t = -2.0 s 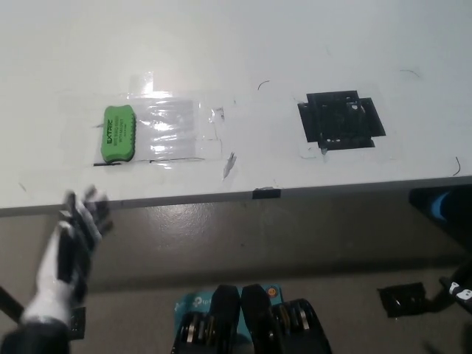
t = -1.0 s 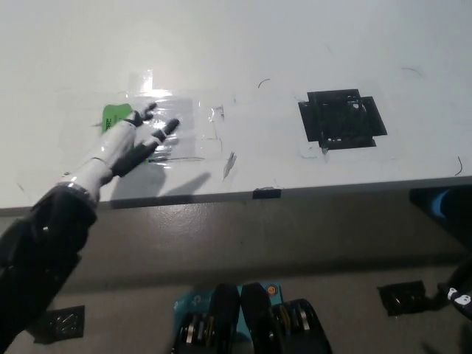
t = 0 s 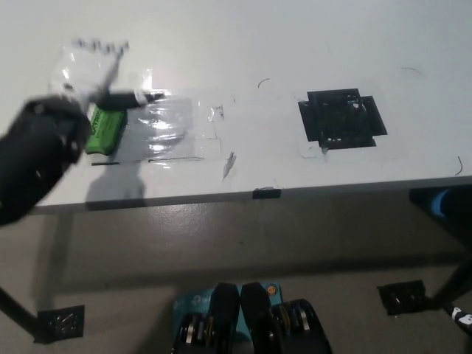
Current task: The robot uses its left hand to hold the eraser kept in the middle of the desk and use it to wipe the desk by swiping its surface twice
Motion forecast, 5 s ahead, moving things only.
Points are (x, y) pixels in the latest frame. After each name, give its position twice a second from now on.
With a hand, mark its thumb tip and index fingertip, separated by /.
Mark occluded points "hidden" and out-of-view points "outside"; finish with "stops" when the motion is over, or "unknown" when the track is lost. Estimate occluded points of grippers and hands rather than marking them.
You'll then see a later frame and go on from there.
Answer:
green whiteboard eraser: (104, 126) (104, 126) (104, 126) hidden hidden (104, 126) (102, 126) (100, 129) (106, 131) (120, 130) (168, 124)
left robot hand: (162, 96)/(126, 46) (153, 13)/(103, 0) (172, 115)/(136, 60) (187, 123)/(151, 73) (177, 136)/(142, 86) (181, 165)/(147, 120) (177, 164)/(141, 123) (173, 154)/(134, 120) (180, 159)/(141, 124) (198, 165)/(159, 127) (247, 161)/(206, 123)
right robot hand: (445, 305)/(471, 286) (451, 302)/(471, 283) (455, 301)/(471, 282) (454, 301)/(471, 283) (452, 302)/(471, 284) (451, 303)/(471, 285) (450, 303)/(471, 285) (449, 303)/(471, 284) (451, 302)/(471, 284) (451, 300)/(471, 281) (438, 291)/(471, 271)

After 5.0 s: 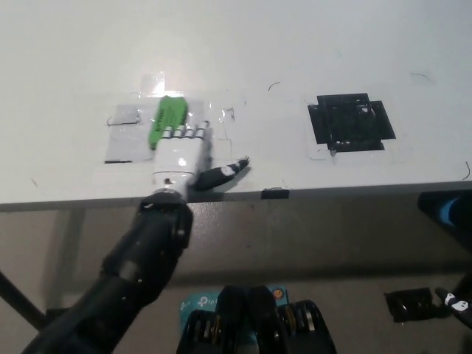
green whiteboard eraser: (168, 124) (242, 129) (295, 136) (315, 140) (305, 138) (264, 130) (215, 125) (148, 129) (102, 135) (91, 141) (95, 146)
left robot hand: (247, 161)/(206, 123) (321, 173)/(281, 132) (374, 189)/(334, 144) (393, 195)/(354, 149) (380, 184)/(341, 142) (335, 165)/(299, 128) (281, 147)/(247, 117) (210, 146)/(176, 118) (166, 154)/(131, 125) (156, 162)/(120, 130) (156, 120)/(116, 74)
right robot hand: (438, 291)/(471, 271) (430, 283)/(471, 263) (433, 275)/(471, 256) (443, 270)/(471, 252) (449, 270)/(471, 251) (456, 272)/(471, 253) (460, 275)/(471, 257) (467, 283)/(471, 264) outside outside outside

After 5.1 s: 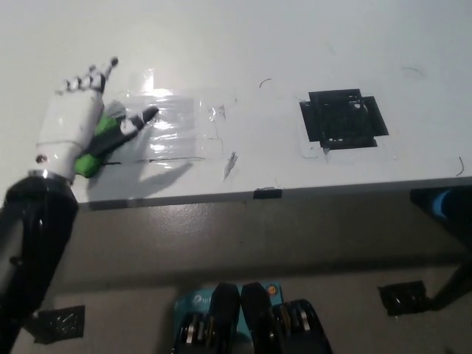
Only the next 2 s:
left robot hand: (156, 109)/(115, 60) (172, 171)/(132, 111) (192, 276)/(162, 232) (178, 297)/(161, 270) (146, 302)/(143, 267)

